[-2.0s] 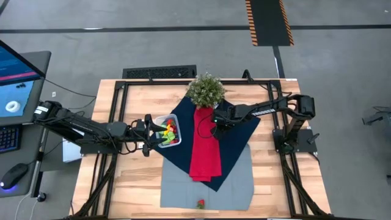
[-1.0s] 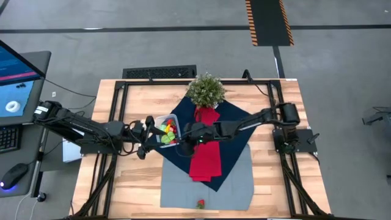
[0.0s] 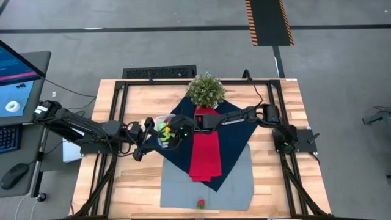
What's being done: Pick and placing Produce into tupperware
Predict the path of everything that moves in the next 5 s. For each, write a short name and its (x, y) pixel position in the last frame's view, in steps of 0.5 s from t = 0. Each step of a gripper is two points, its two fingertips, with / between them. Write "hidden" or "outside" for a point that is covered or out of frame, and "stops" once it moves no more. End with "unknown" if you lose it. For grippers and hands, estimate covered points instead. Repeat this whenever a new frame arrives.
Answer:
robot's left gripper: (165, 136)/(162, 146) (165, 141)/(162, 151) (169, 150)/(166, 159) (178, 181)/(173, 190) (186, 195)/(179, 203) (193, 193)/(187, 201) (197, 194)/(191, 203) (198, 197)/(192, 205) (200, 199)/(193, 207) (201, 201)/(194, 209) (201, 202)/(195, 210)
robot's right gripper: (166, 140)/(170, 132) (187, 138)/(191, 127) (210, 162)/(216, 151) (220, 186)/(226, 175) (218, 190)/(225, 178) (218, 191)/(224, 179) (222, 180)/(229, 170) stops

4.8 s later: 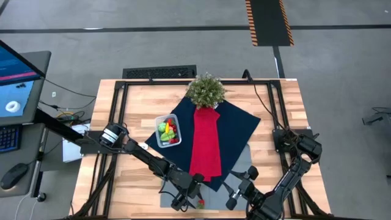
red toy strawberry: (201, 204) (202, 209) (203, 213) stops
robot's left gripper: (201, 201)/(195, 209) (202, 202)/(196, 210) (201, 205)/(198, 209) (199, 208)/(199, 208) (199, 206)/(197, 208) (200, 201)/(197, 208) (206, 207)/(203, 215) (203, 202)/(203, 210) (194, 205)/(193, 214) (197, 205)/(193, 213) (196, 210)/(190, 216)
robot's right gripper: (221, 179)/(228, 169) (221, 179)/(228, 169) (220, 180)/(228, 170) (220, 180)/(227, 170) (220, 180)/(227, 170) (228, 165)/(236, 156) (228, 161)/(237, 154) (228, 165)/(237, 157) (228, 166)/(236, 158) (229, 168)/(237, 160) (224, 173)/(232, 166)

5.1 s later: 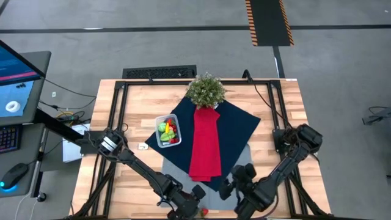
red toy strawberry: (203, 212) (203, 212) (203, 212) (203, 212) (204, 212) (205, 213) (205, 206) (205, 200) (206, 193) (196, 194) (193, 191)
robot's left gripper: (197, 211)/(191, 216) (193, 216)/outside (198, 213)/(191, 218) (200, 212)/(193, 218) (201, 211)/(195, 216) (201, 212)/(196, 216) (198, 215)/(198, 216) (203, 207)/(203, 207) (206, 193)/(206, 193) (193, 202)/(193, 202) (172, 177)/(172, 177)
robot's right gripper: (220, 174)/(228, 168) (196, 171)/(204, 169) (183, 149)/(189, 151) (178, 138)/(186, 140) (178, 123)/(185, 127) (179, 116)/(186, 121) stops

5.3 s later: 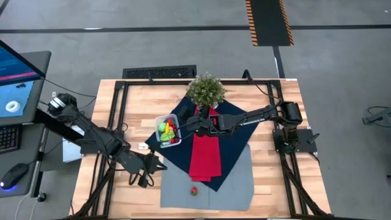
robot's left gripper: (167, 168)/(167, 168) (165, 160)/(165, 165) (170, 168)/(169, 174) (173, 165)/(173, 171) (173, 163)/(173, 169) (173, 159)/(174, 165) (173, 158)/(173, 164) (171, 162)/(172, 168) stops
robot's right gripper: (179, 114)/(184, 119) (179, 114)/(184, 119) (178, 114)/(184, 119) (178, 114)/(184, 119) (179, 114)/(184, 119) (179, 136)/(185, 128) (197, 148)/(201, 139) (199, 178)/(203, 167) (197, 196)/(200, 185) (196, 205)/(197, 198) (195, 202)/(196, 197)

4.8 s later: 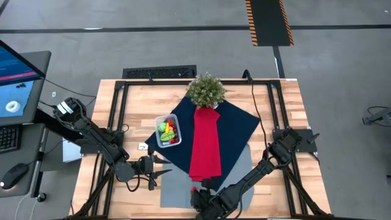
red toy strawberry: (194, 191) hidden (190, 193) (189, 181) (183, 166) (173, 143) (170, 123) stops
robot's left gripper: (171, 164)/(172, 170) (171, 164)/(171, 170) (171, 164)/(171, 170) (171, 164)/(171, 170) (169, 168)/(169, 174) (162, 181)/(161, 188) (151, 183)/(148, 190) (149, 179)/(146, 185) (153, 157)/(153, 163) (162, 156)/(160, 162) (172, 135)/(171, 141)
robot's right gripper: (195, 202)/(196, 197) (193, 199)/(194, 194) (194, 197)/(194, 196) (194, 189)/(194, 189) (186, 170)/(186, 170) (173, 150)/(173, 150) (172, 134)/(172, 134) (172, 135)/(173, 130) (168, 145)/(168, 136) (208, 161)/(205, 151) (237, 163)/(233, 154)

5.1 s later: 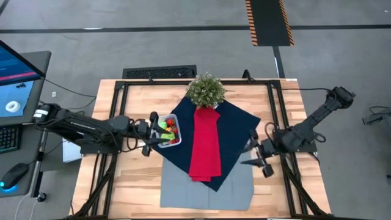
robot's left gripper: (171, 133)/(170, 139) (158, 136)/(157, 142) (157, 132)/(156, 138) (158, 133)/(157, 139) (151, 128)/(151, 134) (152, 126)/(152, 131) stops
robot's right gripper: (240, 163)/(237, 154) (252, 169)/(249, 160) (245, 158)/(243, 151) (243, 151)/(241, 143) (249, 142)/(247, 134) (245, 136)/(244, 129) stops

